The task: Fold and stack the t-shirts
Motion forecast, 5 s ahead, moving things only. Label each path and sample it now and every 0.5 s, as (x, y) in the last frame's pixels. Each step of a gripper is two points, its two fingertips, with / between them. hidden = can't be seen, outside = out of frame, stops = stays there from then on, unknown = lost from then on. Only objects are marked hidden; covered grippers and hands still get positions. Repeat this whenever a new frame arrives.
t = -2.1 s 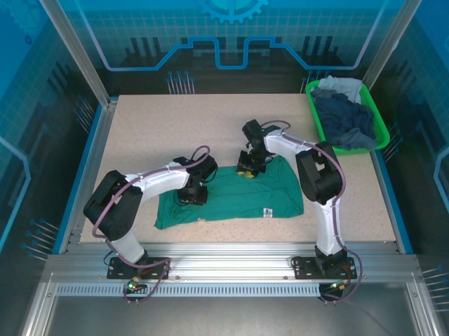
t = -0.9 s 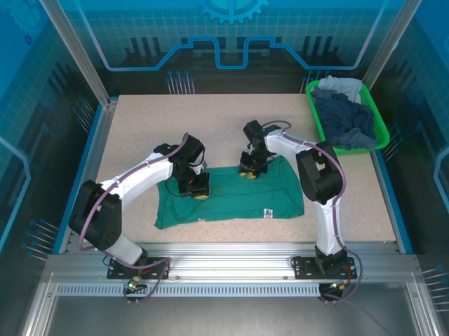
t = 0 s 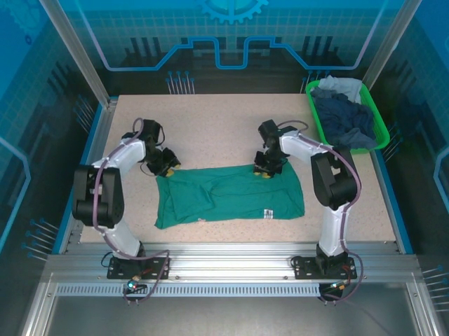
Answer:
green t-shirt: (230, 194) (230, 194) (230, 193) (231, 192) (234, 186) stops
robot's left gripper: (166, 172)/(171, 169) (157, 175)/(159, 174) (166, 170)/(171, 166) (182, 189)/(185, 187) (181, 176)/(188, 171) (192, 188)/(204, 188) (160, 196)/(174, 189) (170, 199)/(174, 197) (171, 191)/(171, 191) (171, 188)/(171, 188) (171, 180)/(171, 180)
robot's right gripper: (260, 172)/(265, 174) (276, 172)/(281, 175) (272, 167)/(278, 169) (275, 170)/(281, 172) (283, 172)/(290, 175) (281, 175)/(287, 180) (283, 176)/(288, 180) (282, 178)/(288, 183) (284, 180)/(290, 186) (286, 181)/(286, 181) (286, 177)/(288, 179)

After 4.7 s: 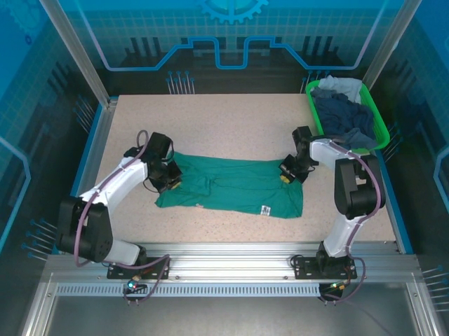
robot's left gripper: (170, 183)/(171, 183) (171, 180)/(171, 180) (170, 180)/(171, 180) (170, 180)/(171, 180) (170, 180)/(170, 180) (170, 181)/(170, 181) (170, 181)/(170, 180) (164, 175)/(164, 175) (164, 194)/(164, 194) (163, 198)/(164, 197) (160, 187)/(166, 183)
robot's right gripper: (286, 179)/(287, 179) (286, 177)/(288, 179) (285, 175)/(288, 177) (284, 173)/(287, 176) (285, 173)/(287, 175) (286, 175)/(289, 177) (287, 174)/(287, 174) (291, 170)/(291, 170) (291, 184)/(292, 184) (291, 183)/(293, 185) (282, 175)/(287, 178)

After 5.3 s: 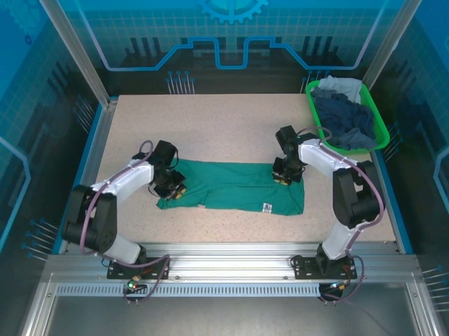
green t-shirt: (233, 186) (234, 176) (234, 178) (232, 174) (230, 169) stops
robot's left gripper: (174, 193)/(176, 192) (176, 167)/(178, 166) (188, 123)/(196, 118) (193, 155)/(197, 151) (213, 129)/(216, 125) (189, 146)/(199, 138) (181, 214)/(191, 208) (183, 213)/(192, 208) (185, 213)/(193, 208) (187, 214)/(195, 210) (189, 214)/(195, 211)
robot's right gripper: (281, 179)/(284, 181) (283, 186)/(287, 187) (256, 186)/(263, 190) (236, 152)/(240, 154) (248, 157)/(252, 160) (261, 163)/(267, 169) (264, 212)/(270, 218) (260, 208)/(266, 214) (260, 207)/(266, 212) (254, 214)/(260, 219) (256, 216)/(259, 219)

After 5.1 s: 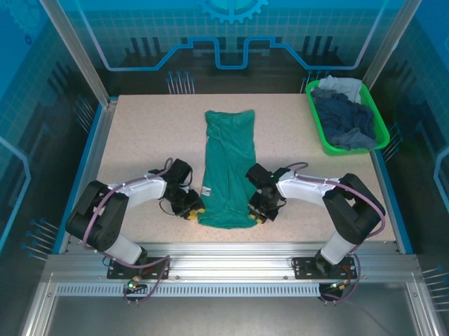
green t-shirt: (229, 170) (229, 167) (229, 163) (229, 157) (229, 151) stops
robot's left gripper: (192, 214)/(198, 211) (199, 215)/(199, 215) (199, 215)/(199, 215) (205, 169)/(205, 169) (206, 148)/(206, 148) (194, 156)/(201, 150) (204, 168)/(204, 168) (197, 174)/(202, 170) (204, 159)/(205, 158) (214, 142)/(214, 142) (200, 149)/(200, 149)
robot's right gripper: (256, 216)/(259, 218) (255, 216)/(256, 216) (256, 216)/(256, 216) (252, 174)/(252, 174) (252, 151)/(252, 152) (259, 148)/(264, 152) (239, 163)/(240, 164) (246, 152)/(248, 155) (254, 151)/(257, 154) (256, 155)/(259, 158) (230, 151)/(233, 153)

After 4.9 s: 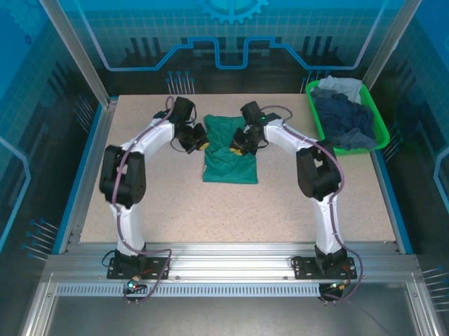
green t-shirt: (230, 150) (231, 150) (231, 150) (231, 150) (229, 150) (229, 150) (229, 139) (223, 152) (217, 170) (214, 178) (212, 169)
robot's left gripper: (201, 145)/(201, 145) (208, 163)/(208, 162) (208, 157)/(208, 156) (196, 166)/(203, 162) (198, 185)/(205, 178) (207, 176)/(208, 175) (208, 162)/(208, 162) (197, 144)/(198, 144) (194, 205)/(194, 205) (186, 201)/(186, 201) (181, 172)/(181, 171)
robot's right gripper: (234, 148)/(237, 150) (225, 151)/(226, 152) (236, 148)/(237, 149) (255, 145)/(260, 150) (251, 173)/(259, 179) (254, 177)/(263, 183) (253, 167)/(253, 167) (257, 144)/(257, 145) (252, 191)/(253, 191) (249, 193)/(249, 194) (234, 156)/(234, 157)

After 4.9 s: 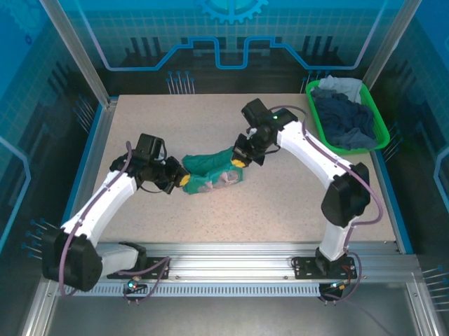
green t-shirt: (213, 171) (210, 163) (209, 162) (209, 162) (208, 161) (159, 130) (144, 120) stops
robot's left gripper: (182, 177)/(182, 177) (178, 154)/(178, 153) (179, 148)/(185, 139) (205, 170)/(210, 161) (211, 167)/(214, 159) (161, 139)/(165, 133) (145, 128)/(150, 122) (134, 117)/(150, 99) (114, 165)/(136, 148) (119, 179)/(145, 171) (128, 164)/(152, 159)
robot's right gripper: (236, 162)/(236, 162) (228, 139)/(228, 139) (237, 134)/(245, 140) (244, 161)/(250, 166) (249, 164)/(254, 168) (258, 160)/(264, 164) (260, 161)/(266, 166) (259, 138)/(279, 151) (293, 130)/(318, 143) (305, 165)/(331, 170) (301, 155)/(326, 158)

